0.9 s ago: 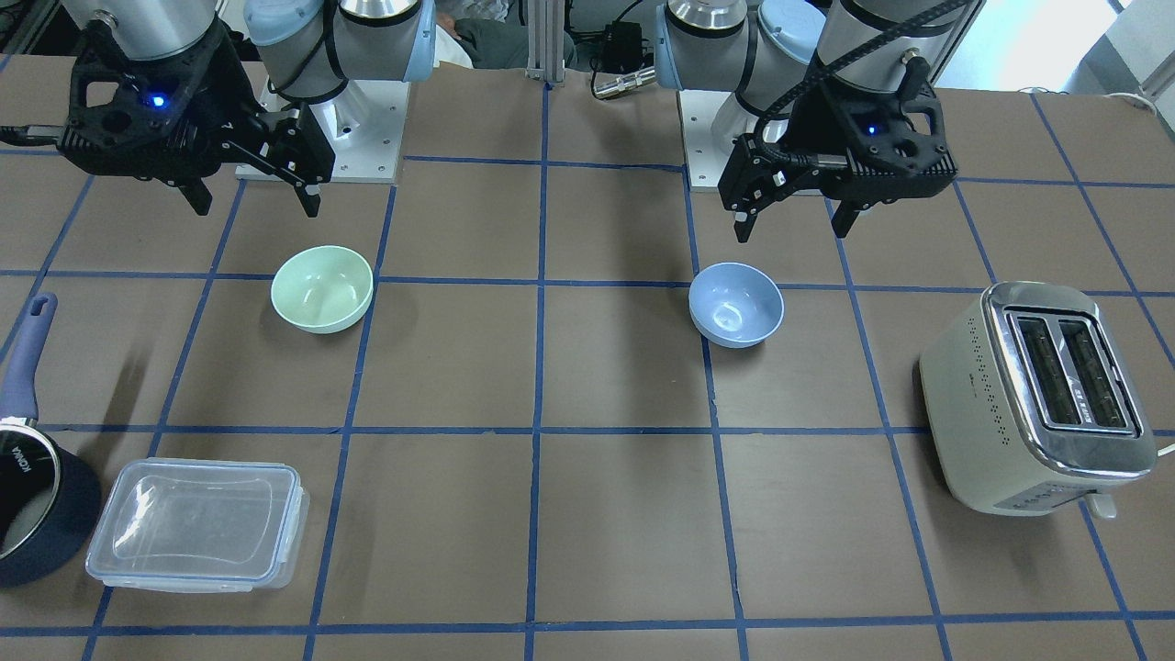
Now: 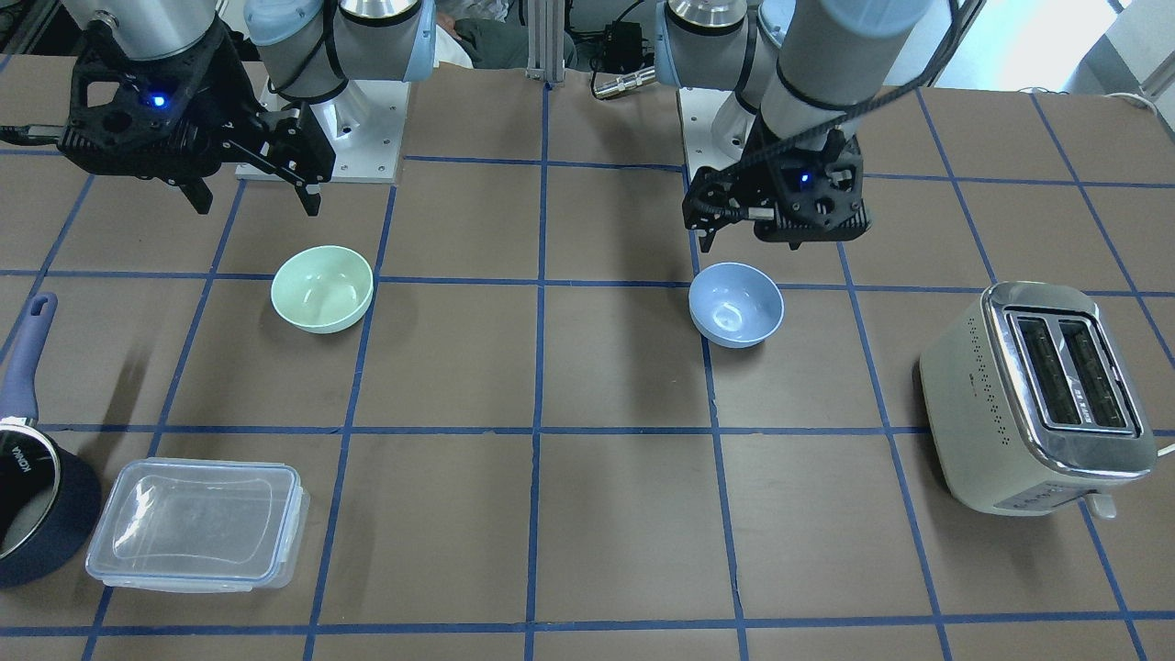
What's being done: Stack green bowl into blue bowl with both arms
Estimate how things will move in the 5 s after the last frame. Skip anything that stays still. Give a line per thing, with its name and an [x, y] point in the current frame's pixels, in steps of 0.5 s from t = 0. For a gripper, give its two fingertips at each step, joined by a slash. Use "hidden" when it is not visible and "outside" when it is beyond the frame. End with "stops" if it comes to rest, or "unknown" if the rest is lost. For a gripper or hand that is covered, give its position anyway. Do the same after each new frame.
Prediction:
blue bowl: [736, 305] [736, 305] [736, 305] [724, 316] [707, 332] [652, 352] [578, 374] [547, 383] stops
robot's left gripper: [789, 242]/[709, 244] [744, 288]/[679, 291] [726, 297]/[669, 300] [709, 309]/[678, 310] [682, 327]/[679, 327] [583, 371]/[580, 371] [509, 388]/[506, 388] [534, 386]/[498, 391] [697, 371]/[619, 375] [811, 270]/[725, 267] [817, 238]/[727, 234]
robot's right gripper: [313, 210]/[213, 208] [312, 209]/[213, 207] [312, 208]/[213, 206] [312, 209]/[213, 207] [313, 208]/[214, 206] [313, 209]/[214, 207] [312, 208]/[213, 206] [311, 209]/[212, 207] [304, 228]/[209, 227] [284, 279]/[206, 279] [306, 298]/[240, 297]

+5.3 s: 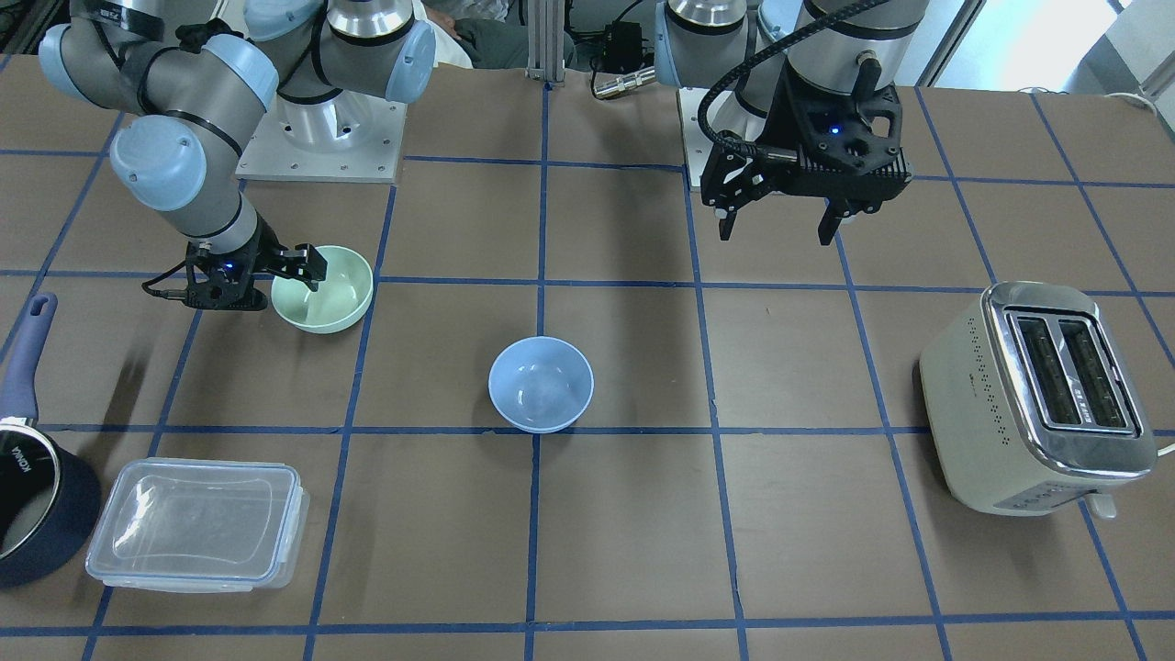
green bowl: [321, 288] [321, 288] [323, 288] [331, 291] [371, 315] [420, 337] [482, 354] [540, 371] stops
robot's right gripper: [315, 286]/[254, 285] [316, 284]/[258, 282] [308, 286]/[271, 285] [285, 293]/[281, 293] [286, 310]/[282, 310] [396, 335]/[393, 335] [484, 350]/[480, 350] [496, 355]/[491, 354] [502, 365]/[445, 357] [445, 303]/[358, 297] [335, 222]/[241, 223]

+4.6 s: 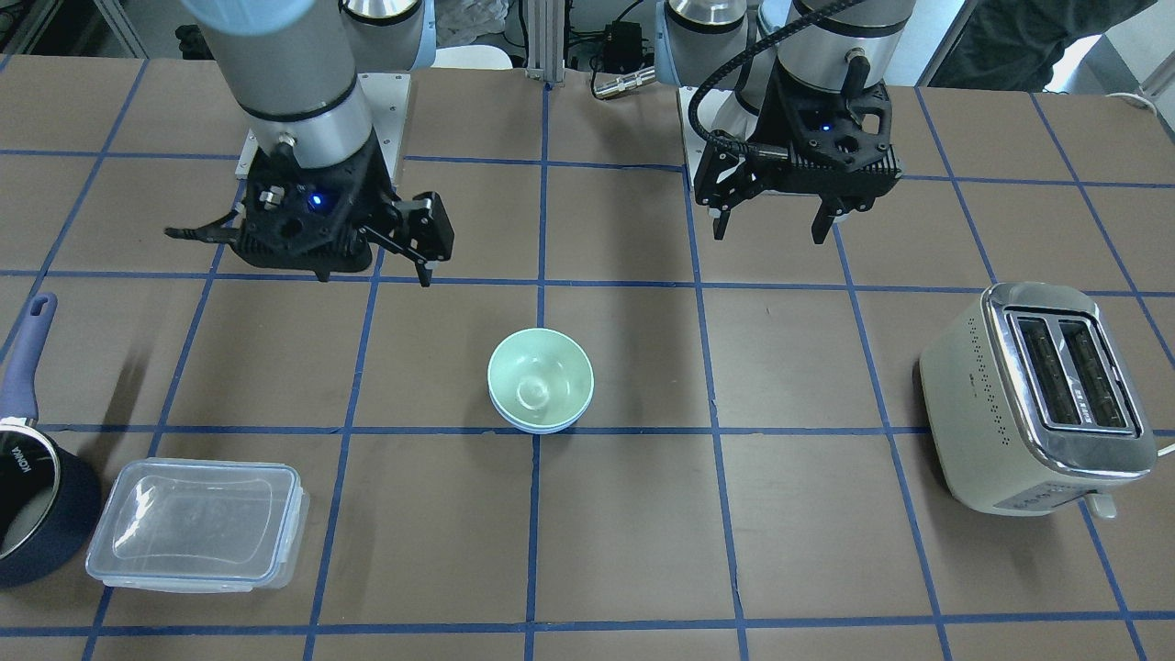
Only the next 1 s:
robot's right gripper: [423, 280]/[332, 275] [319, 217]/[228, 219] [307, 228]/[215, 224]

